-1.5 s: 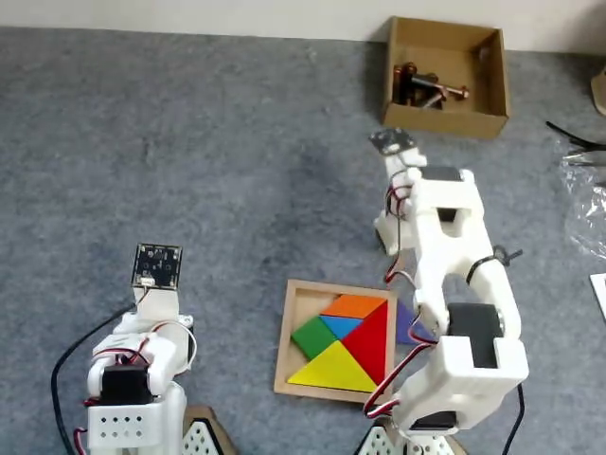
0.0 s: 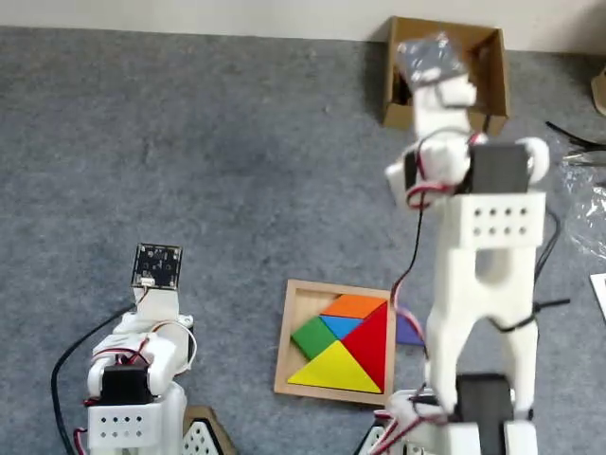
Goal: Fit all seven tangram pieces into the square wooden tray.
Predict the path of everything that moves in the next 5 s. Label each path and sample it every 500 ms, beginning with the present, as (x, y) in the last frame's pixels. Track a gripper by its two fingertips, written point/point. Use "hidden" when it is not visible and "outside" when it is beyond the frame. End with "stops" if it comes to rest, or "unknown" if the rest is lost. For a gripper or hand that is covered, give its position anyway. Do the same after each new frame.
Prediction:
small tan triangle: hidden hidden hidden (323, 314) (317, 313) (310, 318) (307, 316) (304, 314) (297, 339) (295, 345) (295, 346)
right gripper: (419, 192)/(437, 188) (380, 250)/(398, 245) (341, 308)/(358, 302) (317, 319)/(334, 313) (313, 318)/(330, 313) (305, 323)/(322, 319) (302, 324)/(319, 319) (299, 325)/(316, 318) (295, 349)/(312, 341) (294, 354)/(314, 347) (301, 348)/(319, 343)

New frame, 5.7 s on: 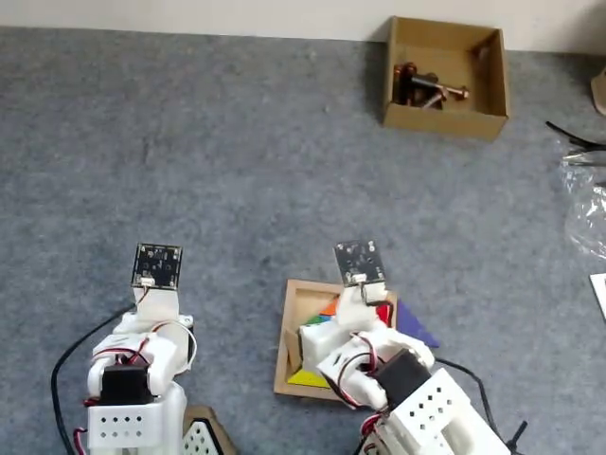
right gripper: (312, 338)/(327, 336) (314, 336)/(329, 333) (312, 334)/(328, 331) (306, 350)/(319, 346) (314, 348)/(326, 344) (331, 333)/(343, 331) (372, 309)/(383, 309) (410, 288)/(421, 290) (447, 267)/(458, 270) (473, 251)/(485, 253) (461, 272)/(475, 268)

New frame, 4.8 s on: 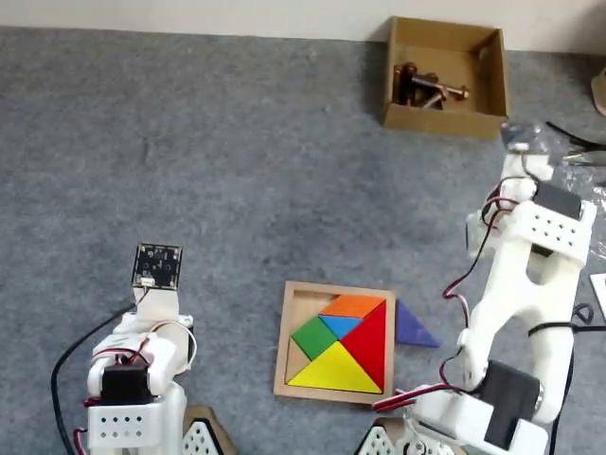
purple triangle: (412, 329) (412, 329) hidden hidden hidden hidden hidden hidden (419, 315) (419, 315) hidden
right gripper: (485, 250)/(497, 250) (425, 305)/(441, 294) (417, 317)/(437, 303) (410, 330)/(432, 312) (403, 339)/(428, 319) (402, 338)/(429, 319) (401, 337)/(430, 319) (402, 321)/(429, 306) (405, 308)/(431, 296) (405, 308)/(431, 297) (401, 315)/(426, 303)

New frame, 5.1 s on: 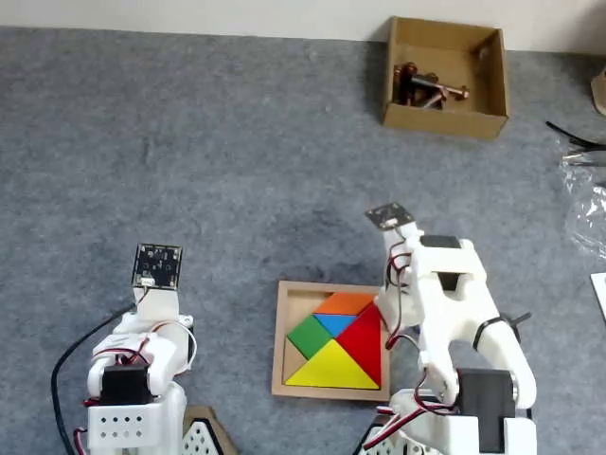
right gripper: (400, 317)/(425, 304) (401, 317)/(426, 305) (404, 303)/(429, 294) (402, 288)/(429, 284) (400, 300)/(427, 297) (400, 298)/(427, 298) (398, 294)/(426, 295) (397, 291)/(425, 292) (392, 308)/(419, 303) (389, 318)/(417, 307) (391, 319)/(418, 308)

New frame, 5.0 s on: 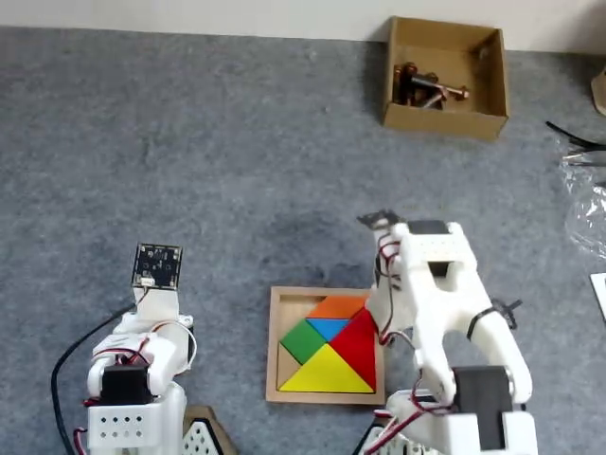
right gripper: (391, 319)/(418, 308) (399, 284)/(426, 281) (397, 281)/(425, 278) (395, 277)/(423, 274) (394, 271)/(423, 270) (398, 259)/(429, 263) (395, 283)/(429, 283) (391, 300)/(426, 300) (390, 300)/(423, 306) (390, 301)/(420, 311) (393, 306)/(418, 314)

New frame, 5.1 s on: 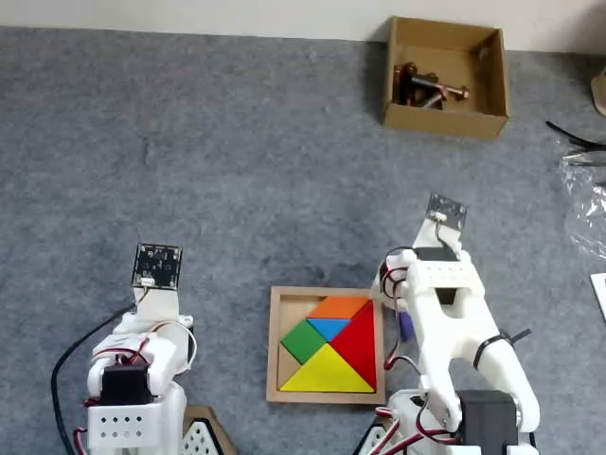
purple triangle: (409, 316) (419, 311) hidden hidden hidden hidden hidden hidden (323, 297) stops
right gripper: (394, 307)/(418, 315) (406, 298)/(429, 307) (391, 296)/(415, 300) (371, 295)/(395, 295) (335, 301)/(360, 297) (318, 303)/(343, 299) (314, 298)/(339, 293) (332, 297)/(357, 290) (354, 296)/(379, 288) (351, 300)/(371, 293) (340, 310)/(353, 303)

